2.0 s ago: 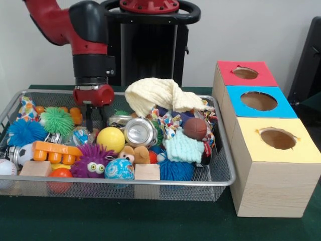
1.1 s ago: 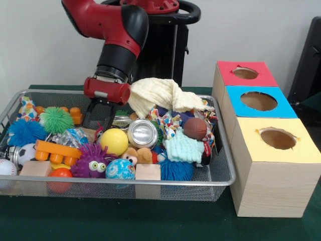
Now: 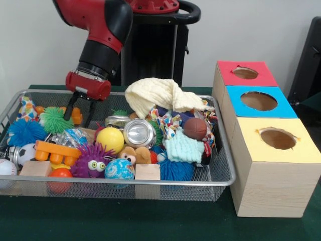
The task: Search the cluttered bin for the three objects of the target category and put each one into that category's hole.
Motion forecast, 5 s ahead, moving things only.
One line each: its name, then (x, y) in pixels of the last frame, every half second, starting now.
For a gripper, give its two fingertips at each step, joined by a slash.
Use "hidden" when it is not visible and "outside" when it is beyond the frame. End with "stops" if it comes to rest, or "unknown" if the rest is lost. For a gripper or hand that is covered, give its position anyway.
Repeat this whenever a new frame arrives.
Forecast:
gripper: (79, 122)/(65, 117) (89, 128)/(75, 123) (90, 131)/(77, 126) (77, 131)/(64, 126) (82, 135)/(70, 132) (95, 138)/(83, 137) (99, 140)/(88, 139) (93, 139)/(81, 138) (89, 138)/(78, 137) (86, 137)/(76, 135) (80, 136)/(71, 135)

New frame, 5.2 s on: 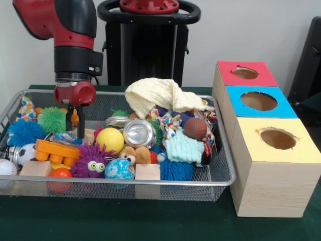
crushed clear plastic bottle: (66, 140) (71, 142) (75, 141) (79, 137) (77, 138) stops
yellow ball: (110, 141) (112, 140) (121, 138) (123, 136) (121, 137) (118, 139) stops
crushed silver can: (140, 133) (142, 133) (151, 133) (155, 135) (154, 135) stops
gripper: (80, 137)/(70, 136) (90, 141)/(81, 140) (104, 147)/(95, 145) (108, 148)/(98, 145) (106, 145)/(96, 141) (99, 127)/(89, 122) (96, 104)/(86, 98) (79, 106)/(69, 100) (53, 106)/(43, 100) (51, 106)/(41, 100) (58, 101)/(48, 94)

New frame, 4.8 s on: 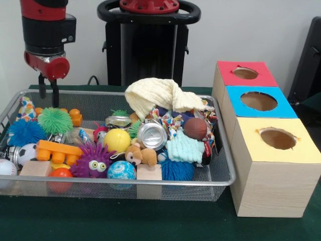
gripper: (53, 104)/(43, 97) (85, 95)/(74, 88) (139, 106)/(128, 98) (140, 107)/(131, 99) (112, 98)/(106, 89) (103, 98)/(98, 88) (89, 101)/(85, 91) (81, 107)/(79, 97) (73, 113)/(71, 103) (69, 118)/(68, 108) (69, 123)/(69, 113)

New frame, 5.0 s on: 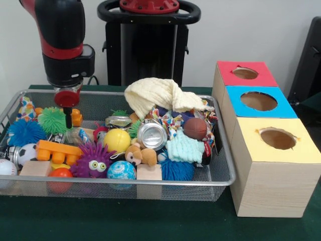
crushed clear plastic bottle: (77, 138) (77, 138) (77, 138) (74, 141) stops
gripper: (69, 123)/(68, 113) (75, 129)/(74, 118) (73, 131)/(72, 121) (71, 134)/(70, 124) (69, 138)/(67, 127) (67, 138)/(66, 127) (69, 137)/(68, 126) (73, 132)/(71, 121) (69, 131)/(67, 120) (64, 134)/(62, 123) (60, 137)/(58, 126)

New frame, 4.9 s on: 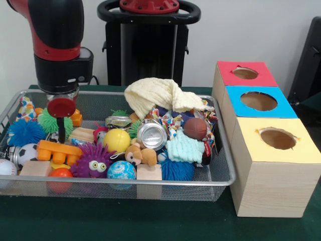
gripper: (60, 137)/(59, 126) (62, 139)/(60, 128) (68, 141)/(65, 130) (73, 144)/(70, 133) (75, 145)/(72, 134) (75, 145)/(72, 134) (75, 144)/(72, 133) (73, 143)/(71, 132) (72, 142)/(70, 131) (71, 143)/(69, 131) (66, 142)/(64, 131)

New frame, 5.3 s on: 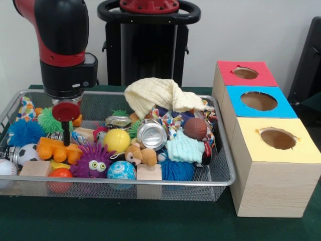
crushed clear plastic bottle: (74, 140) (75, 140) (75, 139) (75, 139) (76, 139) (73, 136) (64, 105) (84, 82) (127, 71) (155, 73) (168, 76)
gripper: (65, 140)/(64, 129) (71, 136)/(69, 125) (78, 137)/(76, 126) (80, 133)/(79, 132) (81, 132)/(80, 132) (76, 125)/(76, 125) (63, 92)/(63, 92) (85, 66)/(85, 66) (131, 56)/(131, 56) (155, 60)/(155, 60) (182, 63)/(182, 63)

